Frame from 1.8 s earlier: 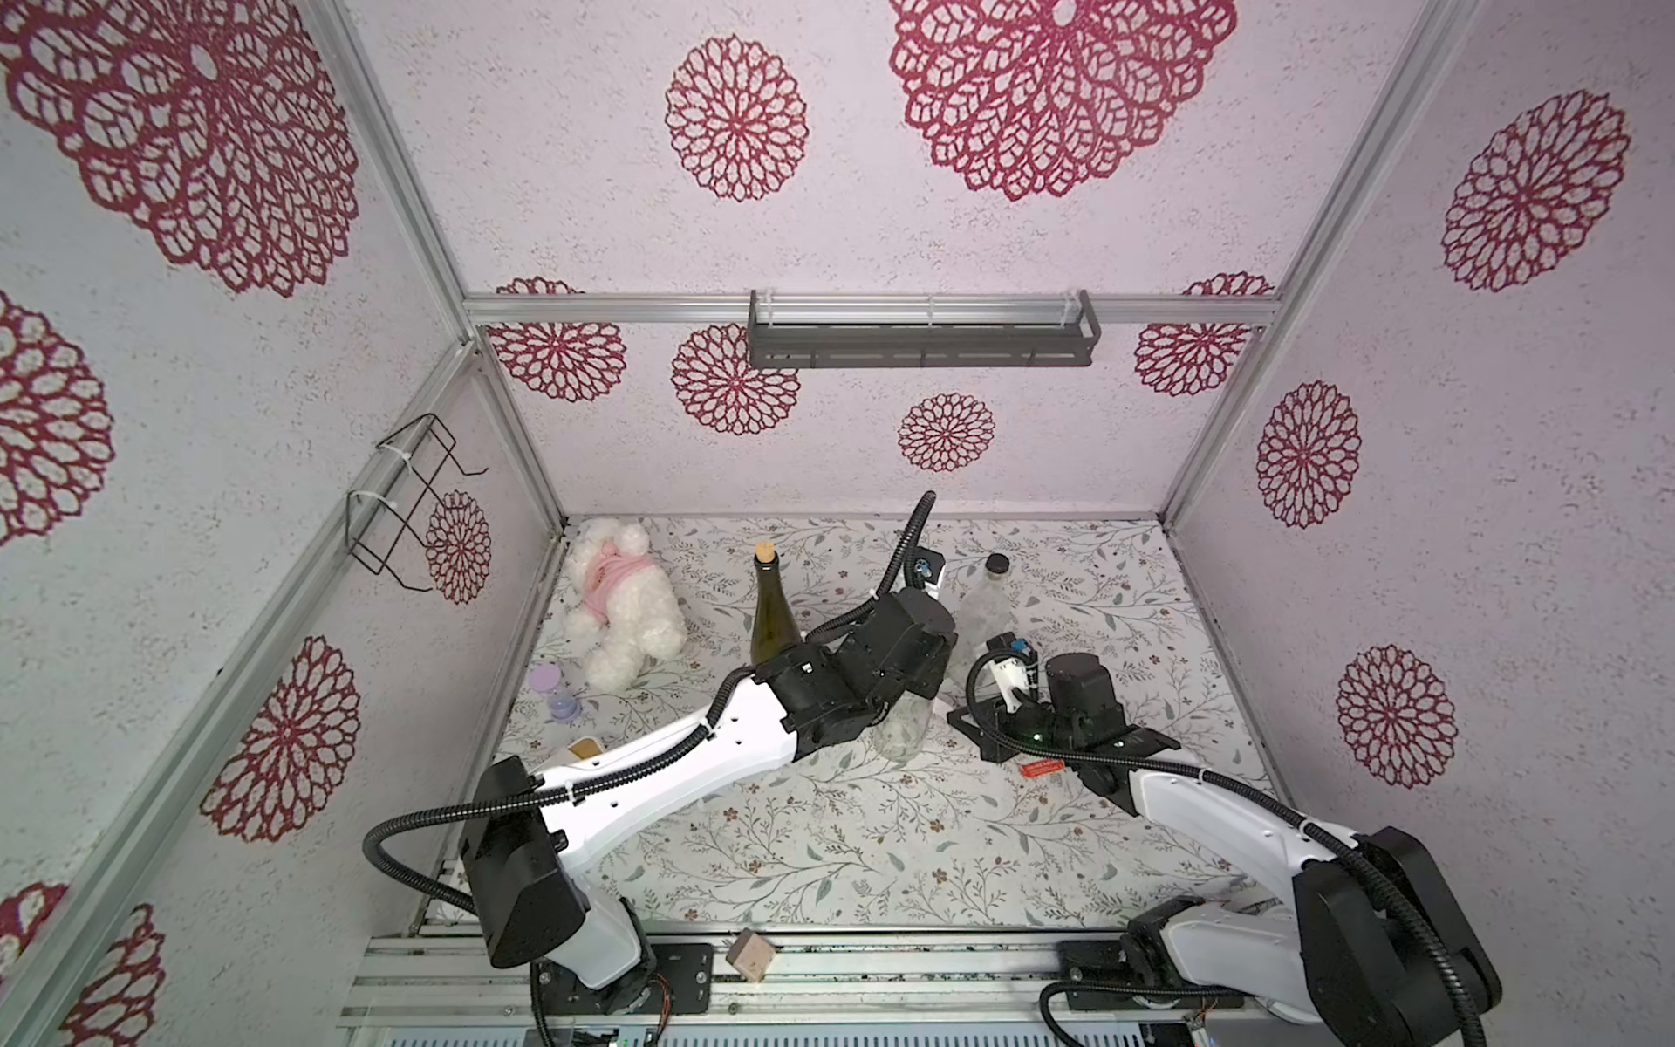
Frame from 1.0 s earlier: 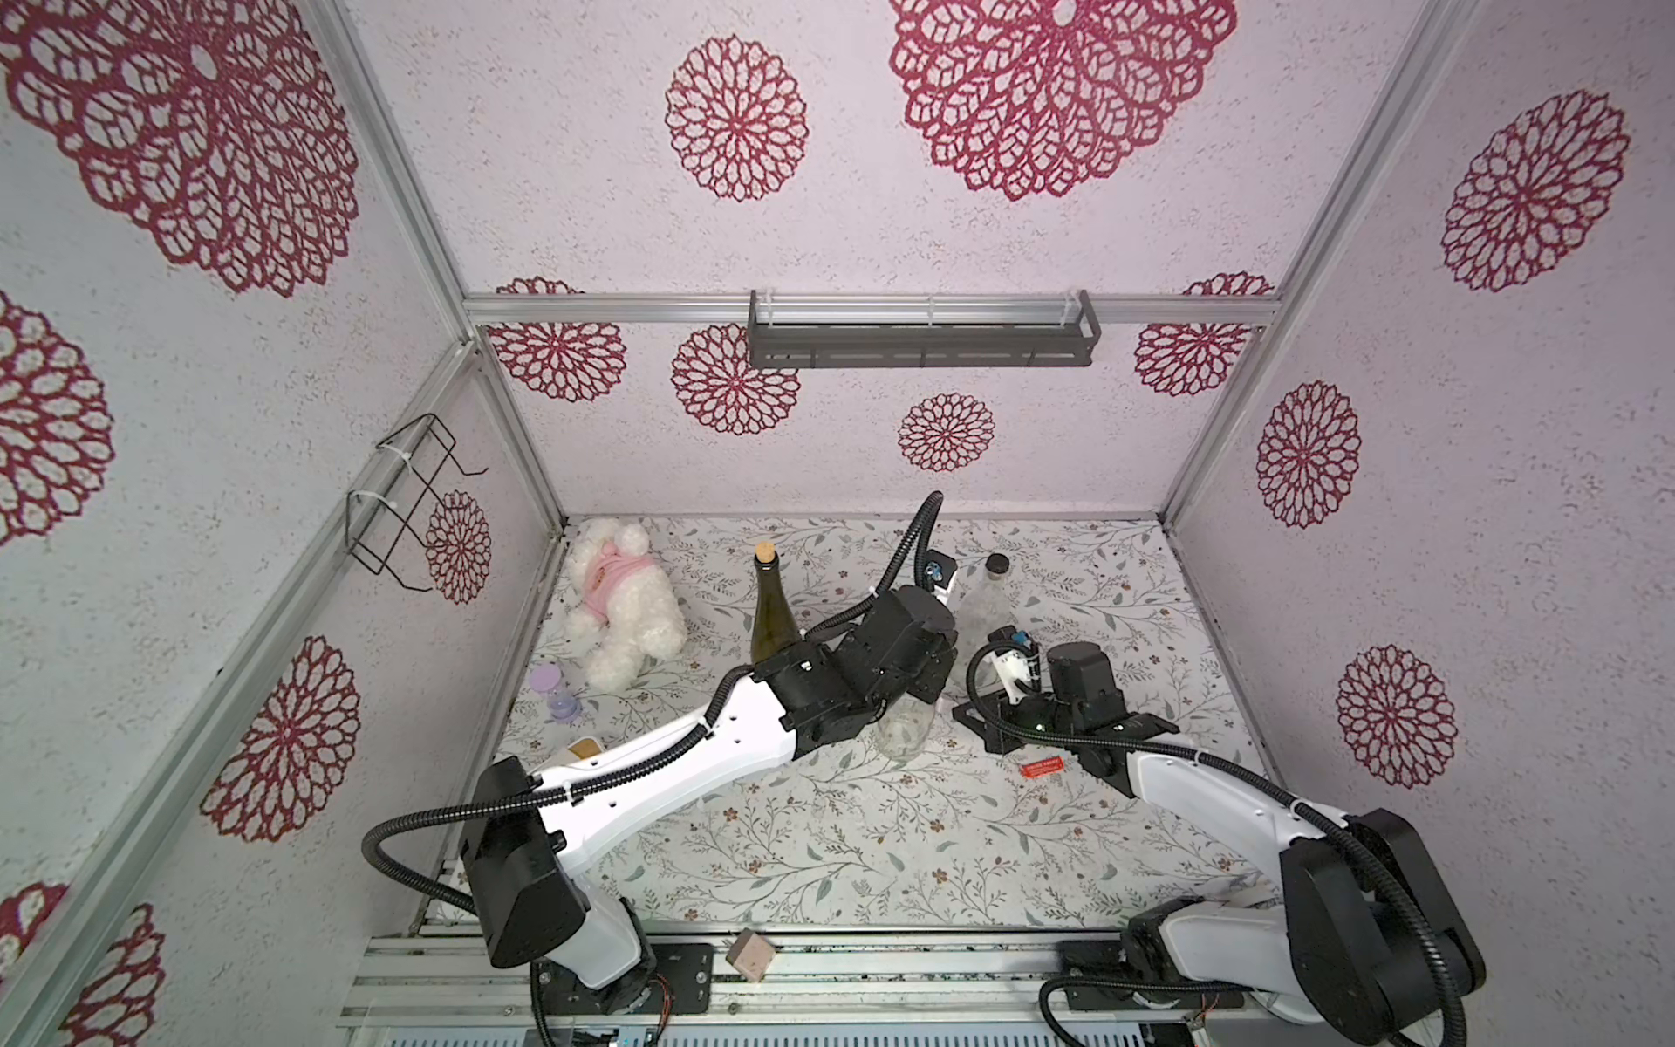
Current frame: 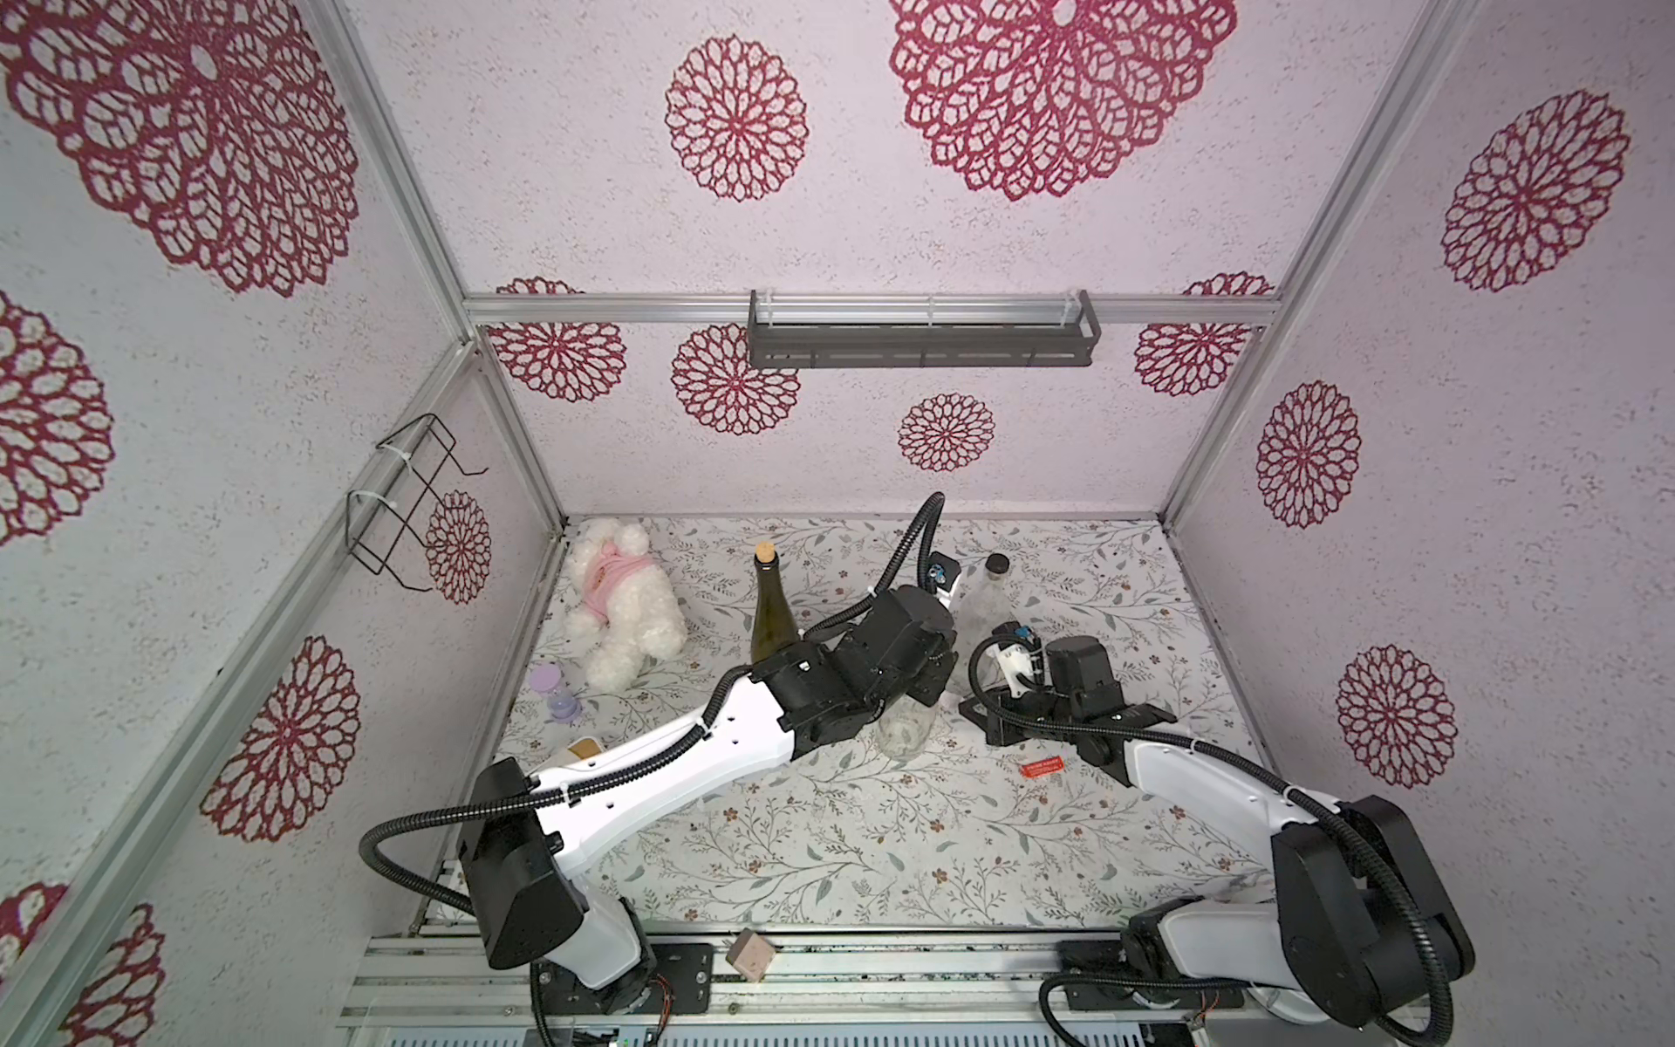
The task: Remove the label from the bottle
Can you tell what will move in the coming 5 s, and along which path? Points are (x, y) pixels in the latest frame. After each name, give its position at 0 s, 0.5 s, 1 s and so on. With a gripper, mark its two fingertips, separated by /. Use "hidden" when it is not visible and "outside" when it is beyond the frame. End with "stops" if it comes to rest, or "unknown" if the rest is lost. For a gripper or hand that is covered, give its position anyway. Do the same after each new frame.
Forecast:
clear glass bottle with cork: (903, 691) (903, 691) (903, 691) (905, 691) (908, 694) (911, 696) (911, 696) (904, 664) (898, 624) stops
red label strip: hidden hidden hidden hidden hidden hidden (995, 696) (1021, 714) (1041, 734) (1044, 740) hidden
robot's left gripper: (922, 628)/(944, 640) (924, 630)/(946, 642) (924, 630)/(946, 642) (925, 631)/(946, 643) (926, 631)/(947, 643) (928, 633)/(950, 645) (928, 632)/(950, 645) (917, 612)/(938, 624) (908, 559)/(929, 570) (904, 558)/(924, 569) (905, 540)/(937, 556)
robot's right gripper: (961, 708)/(963, 708) (962, 706)/(964, 705) (963, 707)/(965, 706) (964, 706)/(966, 706) (967, 704)/(970, 704) (973, 702)/(975, 702) (991, 715)/(993, 715) (1016, 723)/(1018, 724) (1034, 750)/(1037, 751) (1040, 752)/(1043, 753) (1047, 763)/(1050, 764)

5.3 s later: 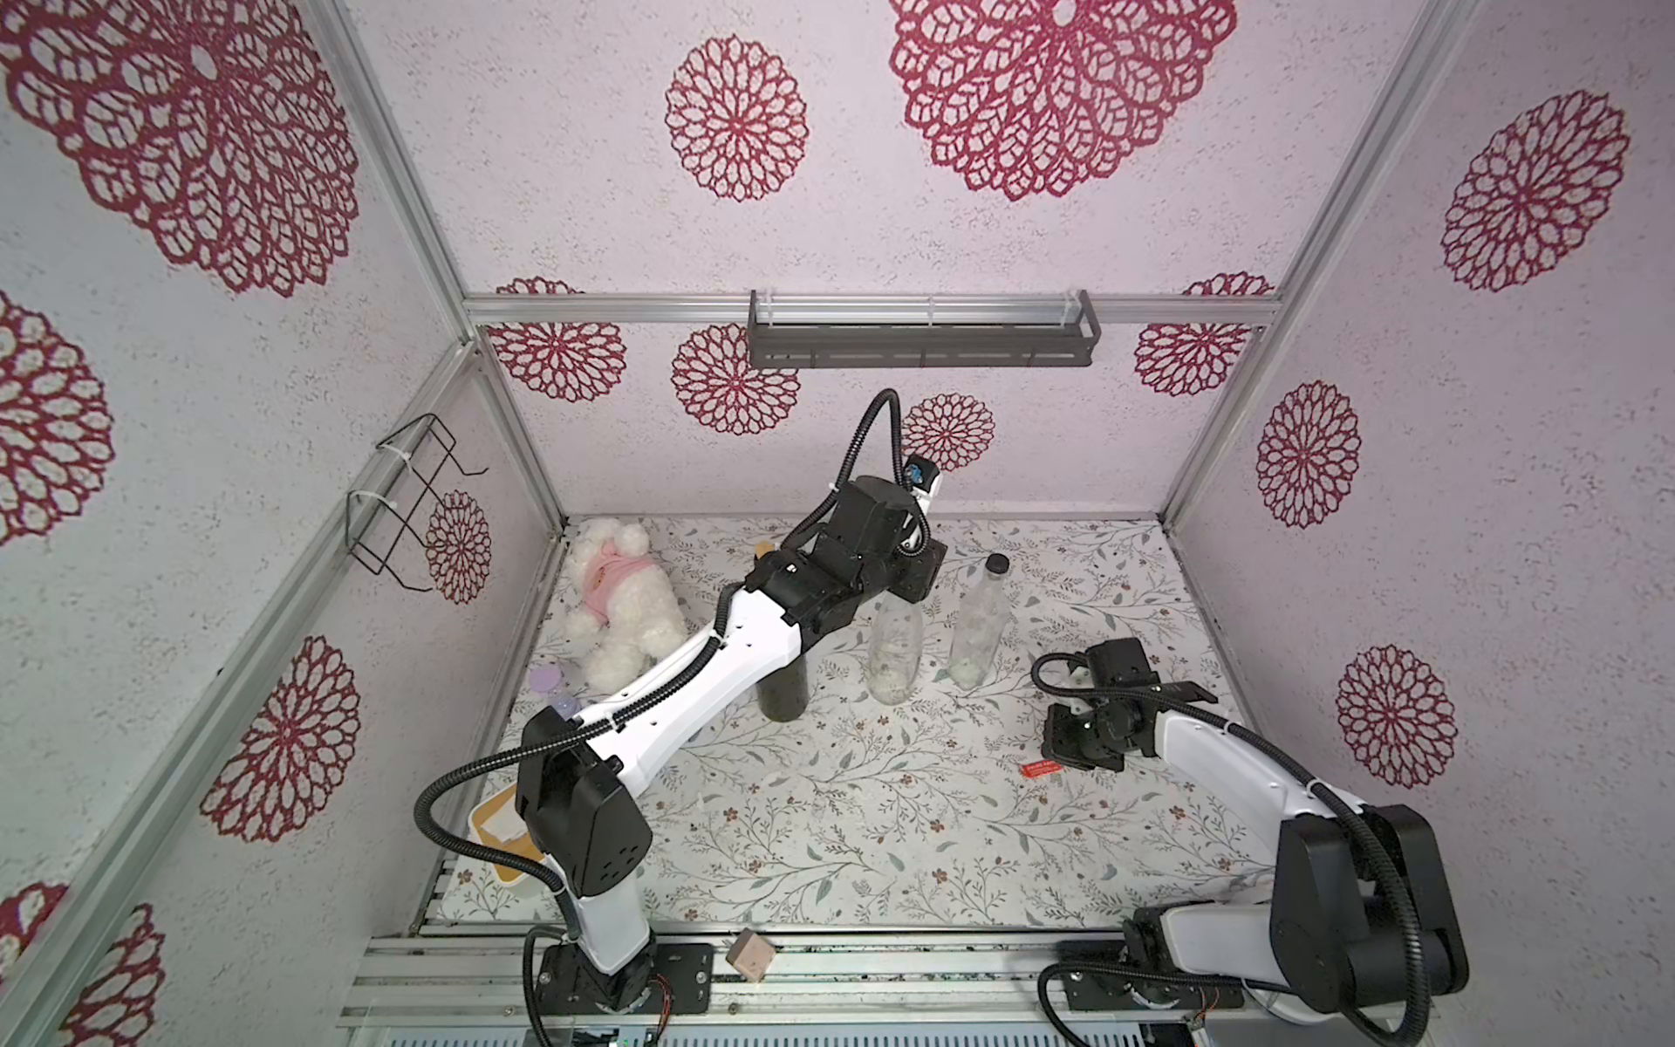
robot's left gripper: (900, 529)/(940, 549) (892, 537)/(938, 560) (880, 554)/(926, 576) (879, 557)/(924, 579) (877, 556)/(923, 578) (861, 548)/(910, 571) (768, 526)/(853, 552) (683, 568)/(768, 580) (702, 587)/(777, 602) (726, 583)/(785, 596) (741, 570)/(793, 584)
robot's right gripper: (1044, 750)/(1047, 751) (1043, 756)/(1046, 756) (1035, 751)/(1038, 752) (1026, 742)/(1044, 747) (1022, 736)/(1048, 742) (1036, 731)/(1065, 739) (1047, 710)/(1080, 719) (1041, 684)/(1096, 695) (1032, 675)/(1089, 686) stops

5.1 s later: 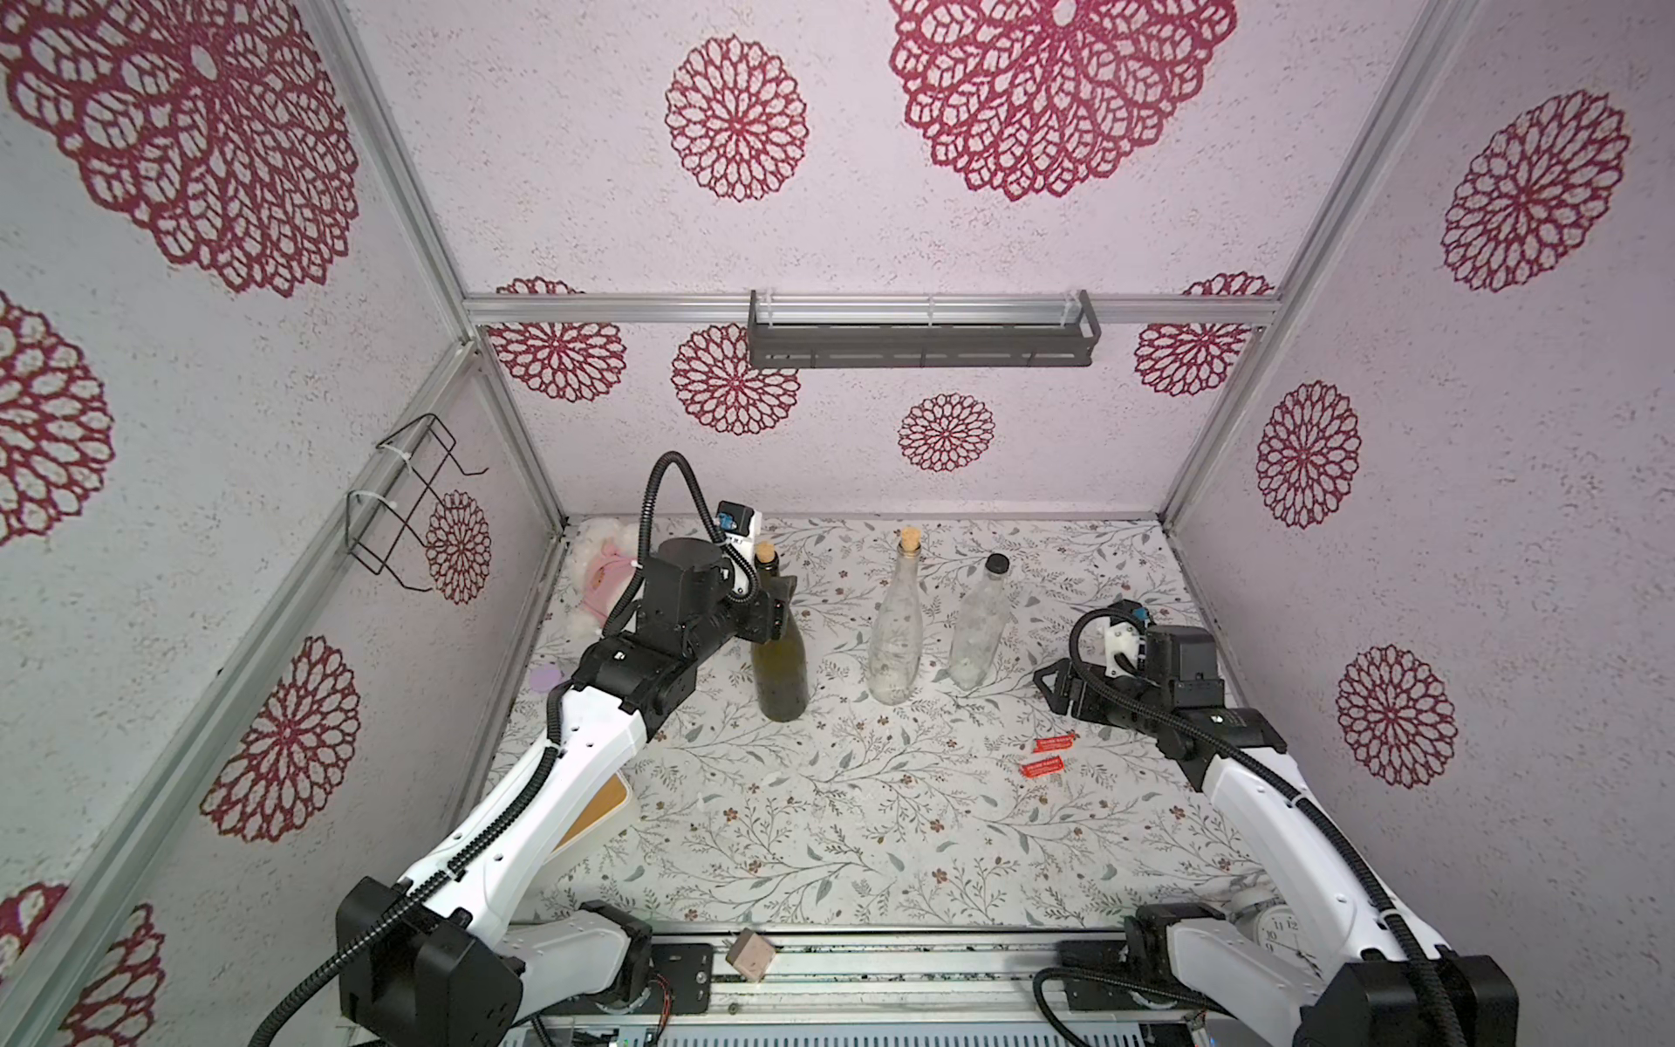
robot's left gripper: (744, 569)/(794, 582) (760, 573)/(795, 583) (766, 569)/(788, 575) (765, 577)/(788, 582) (742, 570)/(768, 570) (766, 610)/(792, 604) (792, 635)/(816, 626) (793, 640)/(818, 631) (793, 632)/(836, 617) (794, 621)/(868, 603) (816, 614)/(898, 618)
robot's right gripper: (1037, 676)/(1082, 686) (1036, 681)/(1081, 691) (1036, 684)/(1079, 693) (1036, 684)/(1078, 692) (1025, 690)/(1064, 696) (1016, 694)/(1053, 698) stops

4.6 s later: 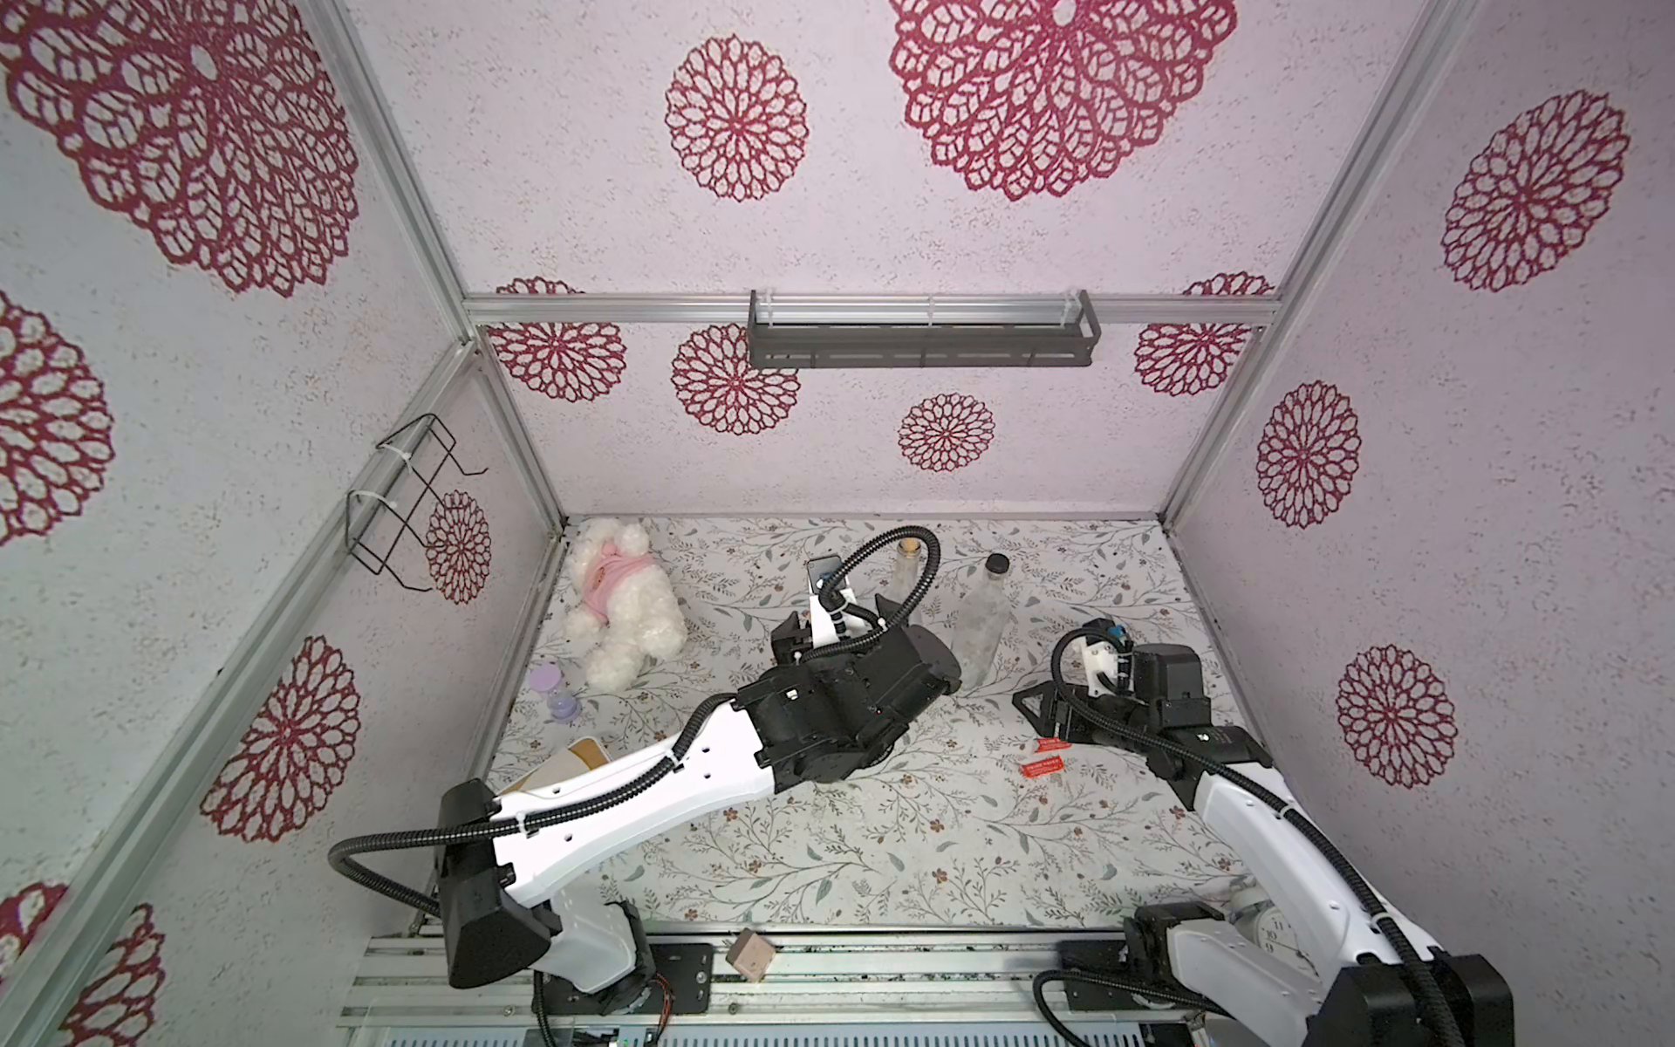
robot's left gripper: (797, 617)/(875, 601) (816, 613)/(899, 620) (813, 625)/(888, 651) (793, 636)/(859, 669) (803, 628)/(851, 654) (809, 630)/(851, 654) (813, 632)/(845, 650) (815, 632)/(836, 643) (797, 627)/(819, 635) (763, 623)/(789, 627) (785, 633)/(812, 634)

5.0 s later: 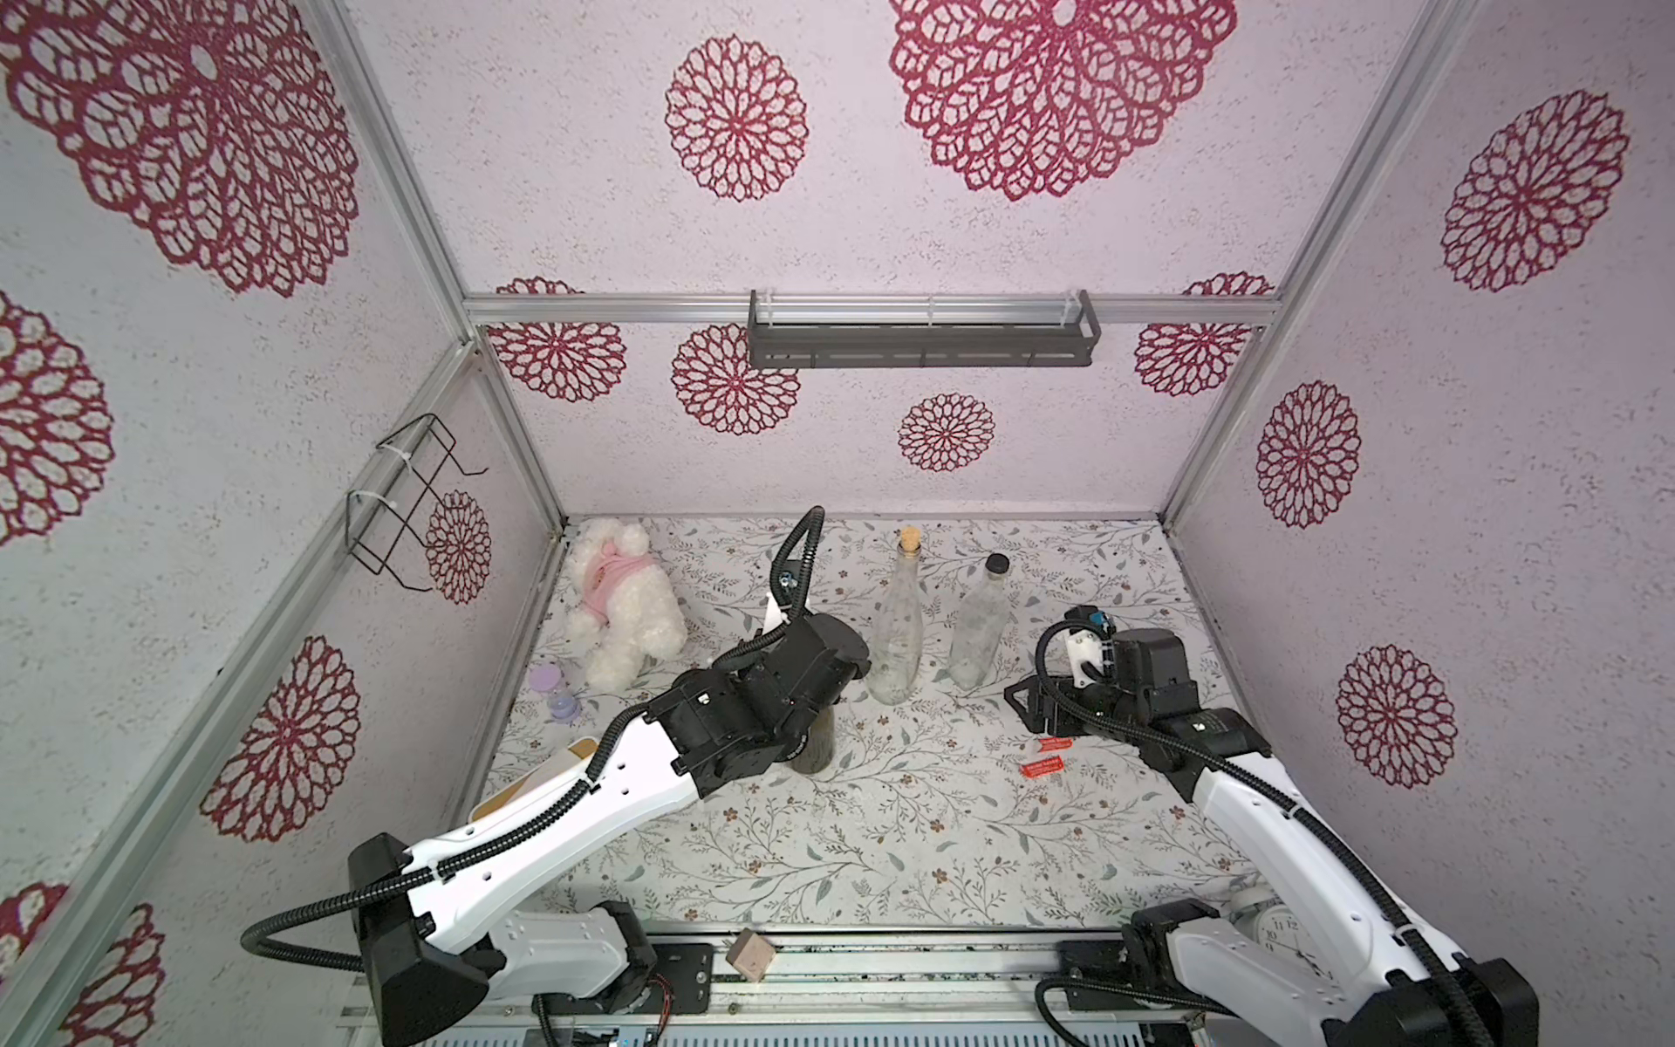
robot's left gripper: (787, 633)/(813, 634) (791, 636)/(817, 636) (794, 633)/(824, 633) (784, 627)/(851, 625) (790, 621)/(867, 644) (782, 640)/(841, 673) (802, 634)/(839, 658) (807, 633)/(839, 654) (810, 629)/(829, 641) (797, 628)/(816, 638) (784, 636)/(807, 643)

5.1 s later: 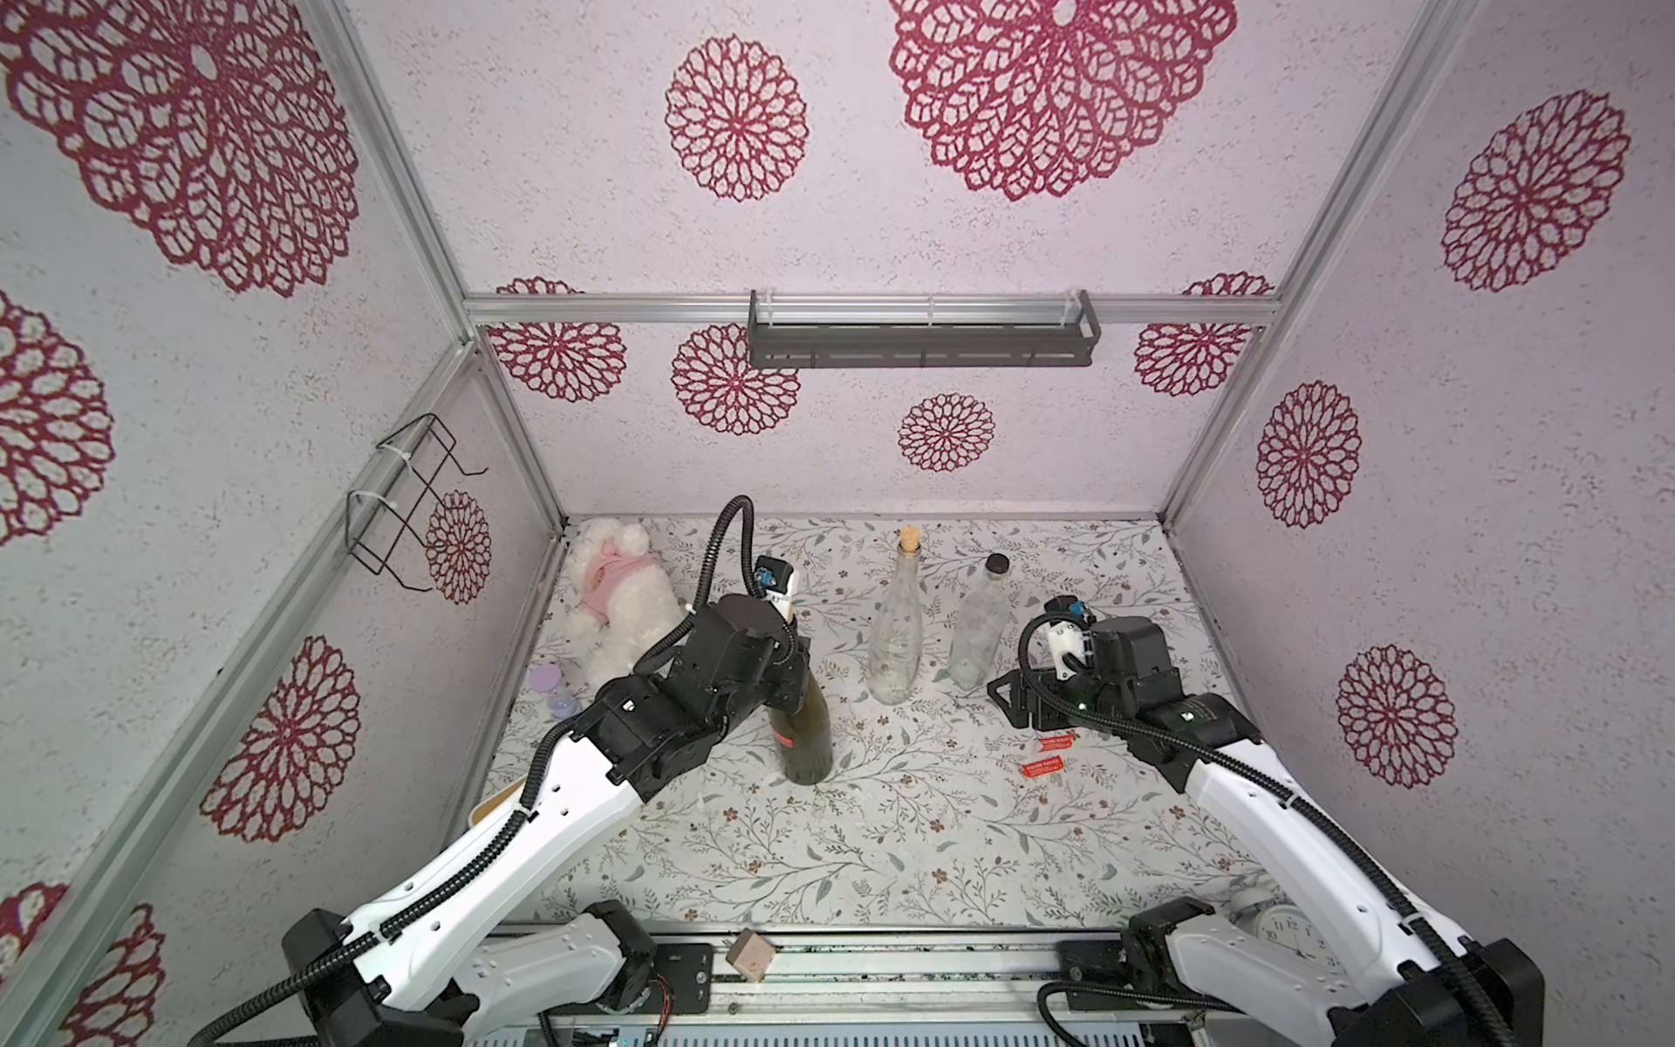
robot's left gripper: (783, 636)/(807, 643) (785, 630)/(811, 631) (801, 634)/(828, 634) (797, 620)/(862, 623) (796, 633)/(865, 667) (792, 629)/(843, 663) (811, 630)/(844, 655) (816, 626)/(835, 640) (793, 633)/(813, 643) (801, 634)/(827, 638) (814, 644)/(840, 645)
robot's right gripper: (989, 689)/(1034, 685) (983, 693)/(1028, 688) (981, 689)/(1026, 684) (982, 689)/(1027, 684) (977, 687)/(1033, 680) (979, 688)/(1036, 685) (985, 686)/(1043, 685) (986, 686)/(1044, 684) (980, 676)/(1038, 670) (960, 684)/(1016, 672) (954, 680)/(1009, 667)

